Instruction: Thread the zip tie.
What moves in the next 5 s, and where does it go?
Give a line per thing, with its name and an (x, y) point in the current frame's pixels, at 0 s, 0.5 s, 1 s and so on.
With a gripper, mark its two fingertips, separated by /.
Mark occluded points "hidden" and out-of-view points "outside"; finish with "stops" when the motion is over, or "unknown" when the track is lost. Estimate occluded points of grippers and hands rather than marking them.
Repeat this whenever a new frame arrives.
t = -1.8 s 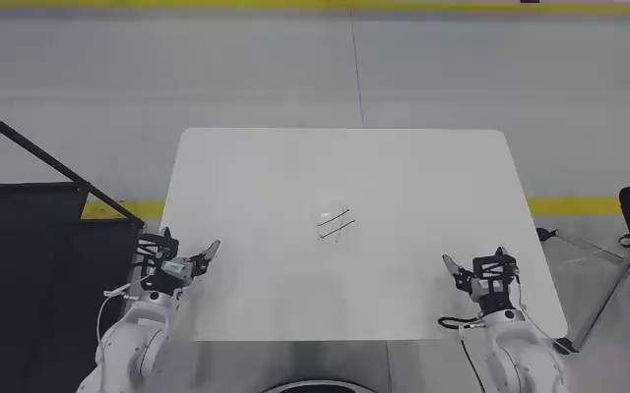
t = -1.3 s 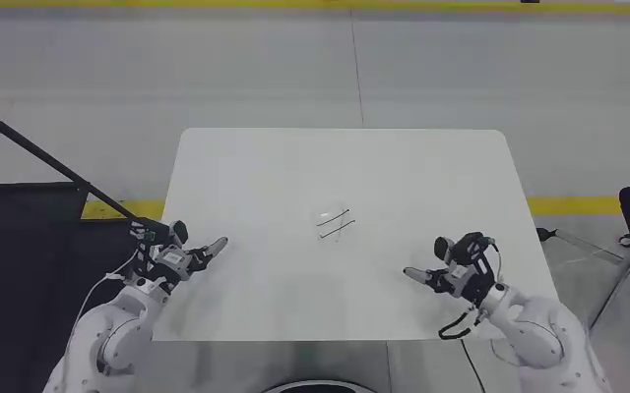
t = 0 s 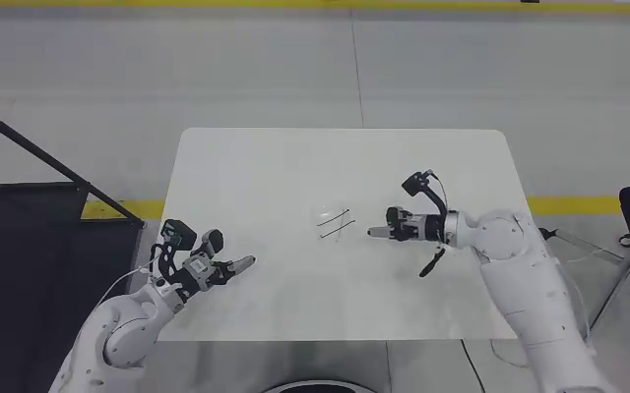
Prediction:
black zip tie: (338, 229) (338, 229) (338, 229) (337, 228) (337, 226) (336, 223) (335, 224) (332, 239) (327, 252) (318, 262) (309, 269)
robot's left gripper: (217, 233)/(255, 261) (217, 233)/(255, 261) (217, 233)/(255, 261) (217, 233)/(255, 261) (217, 233)/(255, 261) (217, 233)/(255, 261) (224, 231)/(260, 265) (253, 226)/(278, 276) (261, 226)/(284, 278) (294, 232)/(302, 289) (294, 234)/(304, 291)
robot's right gripper: (369, 233)/(389, 216) (357, 227)/(376, 215) (354, 221)/(366, 216) (351, 220)/(360, 216) (349, 219)/(356, 217) (351, 219)/(351, 219) (346, 213)/(347, 213) (341, 240)/(341, 240) (337, 246)/(337, 245) (320, 259)/(320, 259) (317, 259)/(317, 259)

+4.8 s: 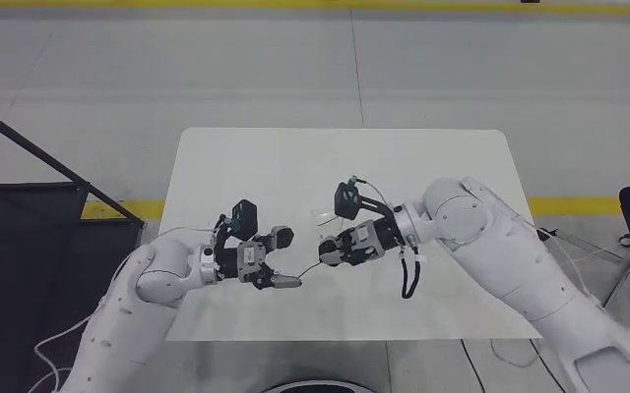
black zip tie: (312, 267) (306, 269) (304, 268) (301, 262) (295, 250) (294, 239) (298, 228) (299, 224) stops
robot's left gripper: (291, 230)/(300, 287) (300, 235)/(309, 290) (311, 251)/(315, 275) (315, 263)/(315, 265) (306, 245)/(306, 245) (301, 233)/(301, 234) (305, 218)/(305, 218) (299, 207)/(299, 207) (304, 209)/(304, 210) stops
robot's right gripper: (320, 259)/(320, 259) (316, 261)/(316, 260) (315, 259)/(315, 259) (314, 259)/(314, 258) (321, 259)/(325, 234) (330, 264)/(338, 223) (310, 268)/(324, 229) (310, 260)/(324, 223) (299, 254)/(311, 226) (298, 243)/(301, 234) (300, 238)/(300, 238)

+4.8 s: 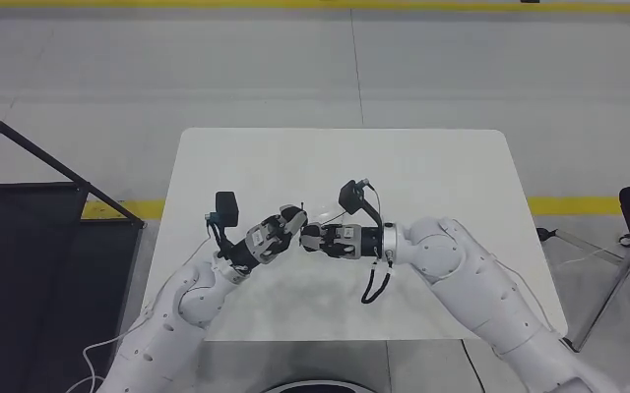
black zip tie: (301, 224) (301, 224) (302, 225) (302, 228) (302, 228) (301, 228) (301, 228) (299, 227) (285, 221) stops
robot's left gripper: (305, 210)/(305, 210) (302, 206)/(306, 212) (298, 201)/(308, 218) (302, 204)/(309, 216) (305, 209)/(306, 211) (306, 209)/(308, 212) (305, 208)/(306, 211) (305, 209)/(305, 210) (287, 202)/(287, 203) stops
robot's right gripper: (300, 238)/(300, 238) (300, 239)/(300, 239) (301, 241)/(302, 241) (301, 244)/(301, 244) (301, 244)/(301, 243) (302, 243)/(302, 243) (301, 245)/(301, 244) (301, 242)/(301, 242) (333, 242)/(348, 217) (336, 234)/(359, 214) (337, 214)/(375, 206)

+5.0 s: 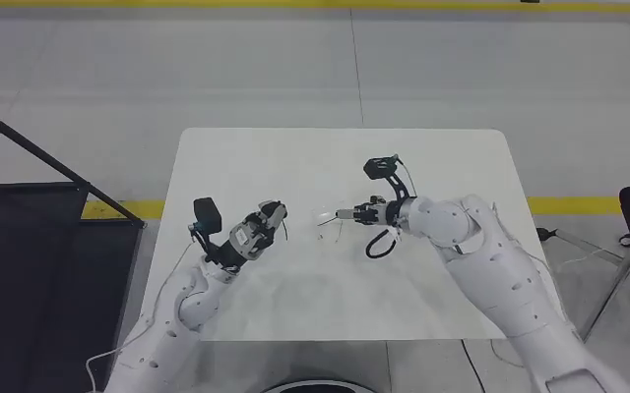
black zip tie: (282, 220) (282, 221) (282, 221) (282, 221) (282, 221) (284, 221) (292, 223) (299, 224) (302, 226) stops
black zip tie: (334, 218) (334, 218) (334, 218) (334, 218) (333, 214) (337, 208) (343, 224) (346, 238) (336, 232) (333, 226) (330, 226)
robot's left gripper: (283, 203)/(284, 203) (283, 203)/(283, 204) (283, 203)/(283, 204) (283, 203)/(283, 204) (283, 203)/(283, 204) (285, 206)/(285, 207) (300, 209)/(300, 210) (301, 210)/(301, 210) (302, 212)/(303, 213) stops
robot's right gripper: (337, 214)/(375, 206) (343, 212)/(354, 209) (342, 208)/(353, 206) (341, 209)/(351, 207) (346, 203)/(346, 203) (355, 201)/(355, 201) (371, 231)/(371, 231) (370, 234)/(370, 234) (357, 231)/(357, 231) (357, 224)/(357, 224) (354, 224)/(354, 224)

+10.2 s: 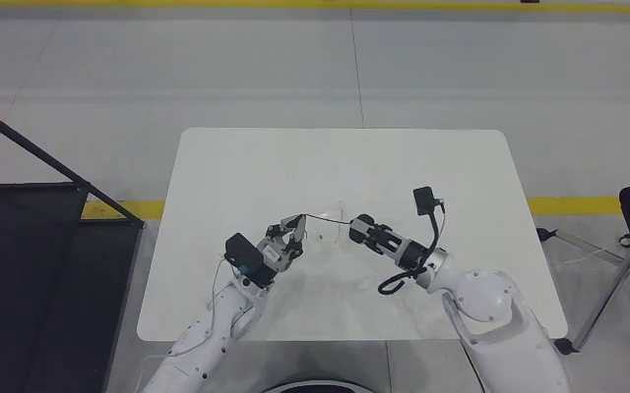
black zip tie: (328, 220) (331, 219) (329, 218) (329, 217) (336, 220) (339, 228) (336, 228) (327, 227) (322, 229) stops
robot's right gripper: (351, 221)/(351, 221) (352, 219)/(353, 219) (350, 219)/(350, 219) (348, 218)/(348, 218) (361, 221)/(361, 222) (363, 231)/(363, 231) (360, 228)/(360, 229) (348, 226)/(348, 226) (346, 230)/(346, 231) (345, 227)/(345, 227) (343, 224)/(343, 224)

